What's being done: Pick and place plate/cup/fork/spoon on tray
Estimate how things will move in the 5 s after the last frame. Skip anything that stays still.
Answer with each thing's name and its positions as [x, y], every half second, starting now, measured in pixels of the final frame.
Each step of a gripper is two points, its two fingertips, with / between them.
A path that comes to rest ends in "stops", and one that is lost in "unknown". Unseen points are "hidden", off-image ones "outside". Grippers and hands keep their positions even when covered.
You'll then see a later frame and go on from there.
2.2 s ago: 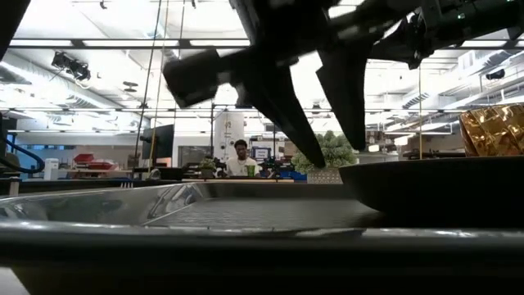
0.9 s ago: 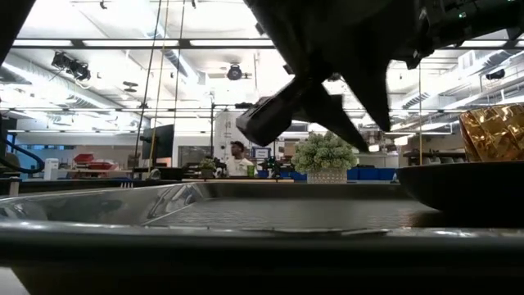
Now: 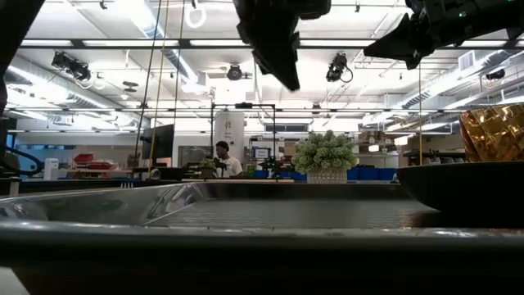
fork with reddish-brown handle: [87, 191] [87, 191] [87, 191] [87, 191] [87, 191] [87, 191] [87, 191] [92, 191] [103, 190] [137, 173] [198, 154]
robot's left gripper: [296, 91]/[295, 89] [243, 112]/[243, 112] [179, 149]/[179, 149] [126, 165]/[129, 166] [118, 168]/[130, 170] [113, 176]/[133, 178] [108, 193]/[128, 195] [109, 197]/[121, 199] [111, 197]/[114, 198] [140, 179]/[144, 179] [208, 147]/[212, 146]
robot's right gripper: [366, 51]/[366, 51] [366, 51]/[366, 51] [366, 51]/[366, 51] [366, 47]/[366, 47] [369, 44]/[369, 44] [376, 51]/[375, 51] stops

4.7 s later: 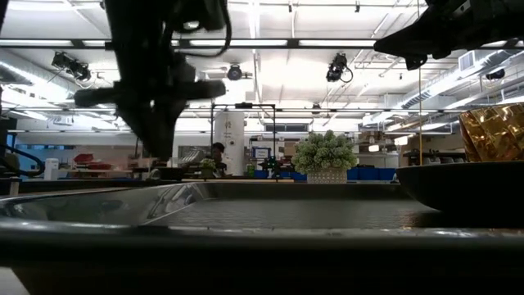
fork with reddish-brown handle: [156, 164] [227, 147] [287, 117] [334, 91] [327, 132] [317, 179] [339, 190] [341, 200] [343, 209] stops
robot's left gripper: [162, 162]/[165, 162] [244, 139]/[248, 137] [305, 133]/[308, 129] [341, 86]/[345, 82] [316, 145]/[321, 142] [313, 174]/[318, 172] [332, 187]/[338, 183] [334, 193]/[340, 189] [335, 193]/[348, 184] [327, 197]/[356, 181] [302, 168]/[328, 157]

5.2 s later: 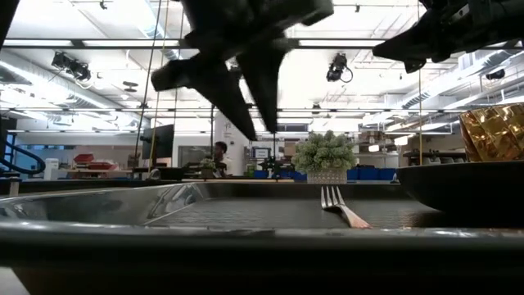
spoon with tan handle: hidden hidden hidden hidden hidden hidden hidden hidden hidden [201, 179] [208, 166]
robot's left gripper: [258, 140]/[278, 134] [219, 142]/[232, 143] [237, 148]/[247, 151] [193, 175]/[201, 181] [199, 171]/[208, 176] [187, 176]/[197, 179] [195, 182]/[213, 183] [196, 192]/[214, 193] [200, 194]/[211, 195] [202, 193]/[209, 194] [212, 165]/[220, 165]

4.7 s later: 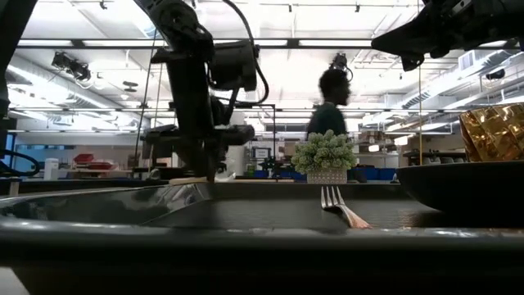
spoon with tan handle: [201, 179] [211, 158] [221, 137] [261, 101] [280, 97] [270, 147] [278, 191] [286, 207] stops
robot's left gripper: [205, 183]/[211, 183] [217, 162]/[224, 161] [223, 148]/[233, 143] [273, 128]/[283, 118] [284, 118]/[297, 107] [268, 183]/[282, 174] [263, 189]/[287, 174] [268, 183]/[291, 173] [324, 132]/[339, 130] [342, 160]/[353, 157] [361, 168]/[367, 167]
robot's right gripper: [374, 45]/[374, 46] [374, 45]/[373, 45] [373, 44]/[373, 44] [376, 44]/[375, 44] [375, 41]/[375, 41] [375, 39]/[375, 39] [375, 38]/[375, 39] [375, 38]/[375, 39] [374, 30]/[373, 31] [373, 24]/[373, 24] [372, 24]/[372, 24]

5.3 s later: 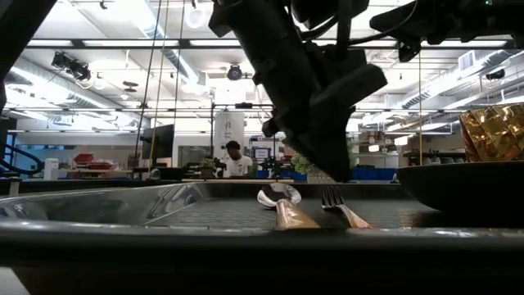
robot's left gripper: [344, 177]/[350, 177] [334, 182]/[339, 183] [333, 182]/[337, 183] [331, 183]/[336, 184] [332, 161]/[337, 161] [290, 120]/[293, 121] [285, 92]/[288, 92] [265, 82]/[267, 83] [230, 46]/[232, 46] [203, 59]/[205, 57] [175, 69]/[175, 67]
robot's right gripper: [372, 24]/[372, 25] [372, 24]/[372, 24] [372, 24]/[372, 24] [372, 24]/[372, 24] [373, 23]/[373, 23] [392, 30]/[391, 30] [408, 43]/[408, 43] [410, 46]/[410, 46] [407, 47]/[406, 48] stops

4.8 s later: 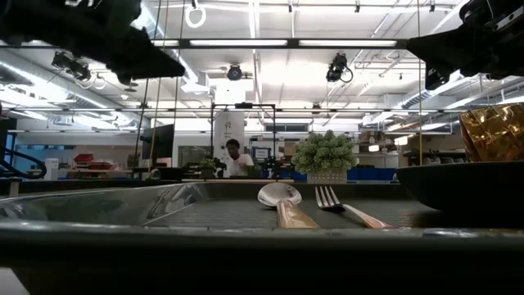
robot's left gripper: [185, 71]/[187, 69] [158, 59]/[157, 56] [144, 47]/[141, 45] [154, 71]/[154, 71] [140, 52]/[140, 52] [137, 53]/[137, 53] [136, 59]/[136, 59] [133, 39]/[133, 39] [134, 40]/[133, 40] [134, 40]/[134, 39] [136, 68]/[136, 67]
robot's right gripper: [407, 47]/[406, 48] [407, 46]/[406, 47] [407, 46]/[406, 47] [407, 46]/[406, 47] [407, 46]/[406, 47] [409, 68]/[408, 68] [417, 97]/[416, 98] stops

